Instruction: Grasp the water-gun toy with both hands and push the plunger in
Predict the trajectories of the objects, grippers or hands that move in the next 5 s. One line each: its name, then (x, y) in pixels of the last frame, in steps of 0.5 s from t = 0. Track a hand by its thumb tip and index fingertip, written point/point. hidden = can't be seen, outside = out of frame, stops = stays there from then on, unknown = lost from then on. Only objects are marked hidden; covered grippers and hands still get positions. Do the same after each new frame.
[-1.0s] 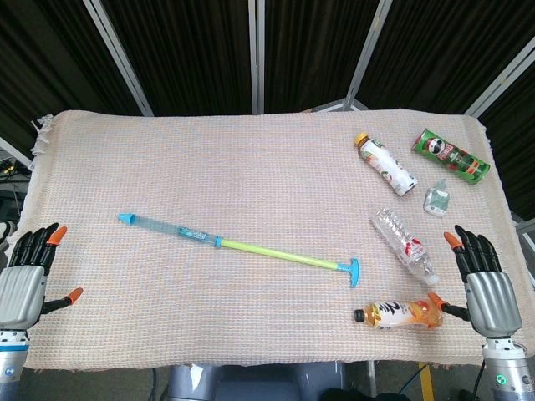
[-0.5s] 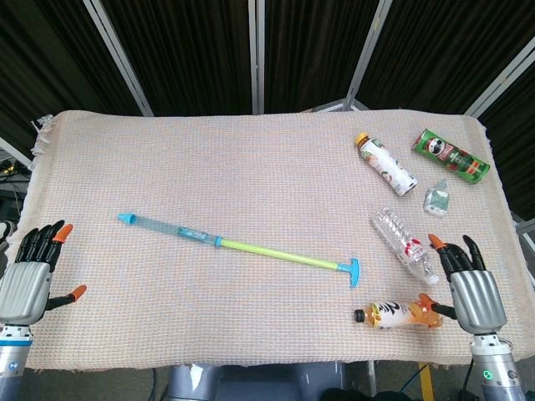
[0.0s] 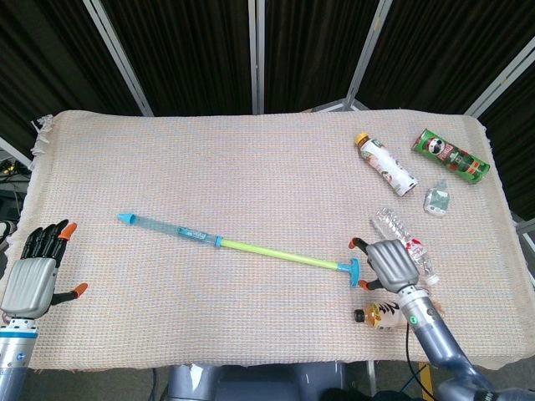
blue and green water-gun toy: (239, 246) (239, 246) (239, 246) (239, 246) (242, 245) (247, 244) (247, 244) (249, 243) (252, 238) (252, 235) (250, 233)
left robot hand: (86, 285)/(75, 224) (87, 285)/(76, 224) (89, 285)/(79, 224) (100, 274)/(97, 220) (129, 253)/(135, 213) (144, 243)/(154, 210) (149, 239)/(157, 218) (152, 235)/(158, 221) (161, 231)/(166, 218) (176, 230)/(181, 217) (185, 230)/(191, 218)
right robot hand: (360, 282)/(350, 246) (342, 278)/(336, 255) (338, 276)/(335, 260) (343, 273)/(340, 260) (347, 270)/(345, 258) (352, 267)/(350, 255) (353, 266)/(351, 254) (353, 264)/(351, 253) (342, 258)/(340, 246) (319, 251)/(318, 240) (305, 248)/(303, 238)

